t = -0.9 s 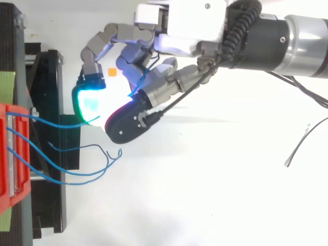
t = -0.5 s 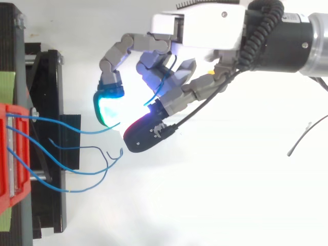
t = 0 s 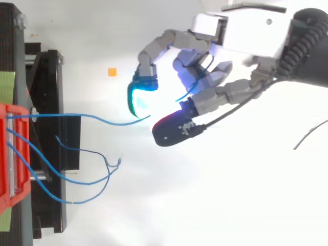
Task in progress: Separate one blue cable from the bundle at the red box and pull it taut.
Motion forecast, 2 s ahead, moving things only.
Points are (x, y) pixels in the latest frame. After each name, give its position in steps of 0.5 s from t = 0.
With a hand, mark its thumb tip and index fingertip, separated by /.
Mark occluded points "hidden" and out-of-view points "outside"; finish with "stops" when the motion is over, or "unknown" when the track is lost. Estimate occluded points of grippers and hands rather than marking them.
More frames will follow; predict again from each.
long blue cable: (118, 124) (124, 142) (122, 147) stops
curved blue cable: (80, 202) (68, 178) (69, 181) stops
robot hand: (156, 135)/(143, 115) (162, 155)/(147, 136) (160, 161)/(143, 142) (159, 163)/(142, 144) (159, 163)/(142, 144)

